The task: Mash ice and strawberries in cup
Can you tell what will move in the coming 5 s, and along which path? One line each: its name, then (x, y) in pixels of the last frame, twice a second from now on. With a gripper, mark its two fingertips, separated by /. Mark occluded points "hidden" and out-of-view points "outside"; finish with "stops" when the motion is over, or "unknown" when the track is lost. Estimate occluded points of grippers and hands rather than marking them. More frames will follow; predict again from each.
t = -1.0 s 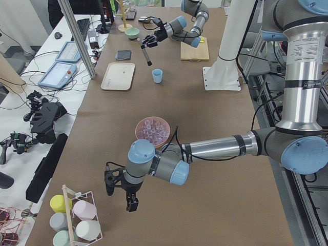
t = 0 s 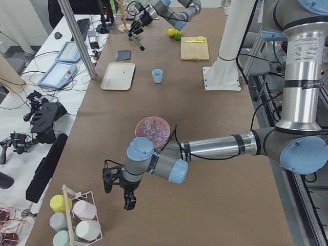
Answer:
steel muddler with black tip: (134, 40) (139, 32) (144, 28) (150, 30) (156, 33) (157, 35) (154, 36) (153, 37) (153, 37) stops
robot's left gripper: (126, 207)/(123, 188) (123, 206)/(120, 187) (120, 203)/(118, 184) (118, 200)/(117, 181) (116, 196)/(116, 177) (113, 194)/(114, 175) (112, 192)/(113, 174) (110, 191)/(111, 173) stops
robot's right gripper: (129, 37)/(127, 35) (130, 32)/(129, 31) (139, 30)/(139, 28) (151, 37)/(151, 35) (155, 39)/(155, 37) (152, 38)/(152, 36) (149, 39)/(149, 38) (147, 41)/(148, 39) (148, 41)/(148, 39) (148, 42)/(148, 37) (143, 33)/(145, 28)

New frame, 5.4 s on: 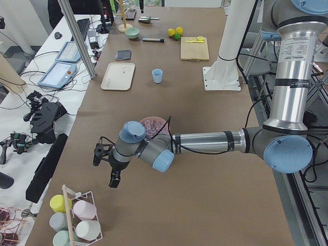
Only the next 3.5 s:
robot's left gripper: (111, 185)/(113, 167) (114, 170)/(118, 152) (121, 161)/(126, 144) (124, 173)/(129, 156) stops
robot's right gripper: (143, 16)/(143, 11) (155, 0)/outside (161, 1)/outside (164, 5)/(165, 1) (163, 5)/(164, 1) (162, 2)/outside stops

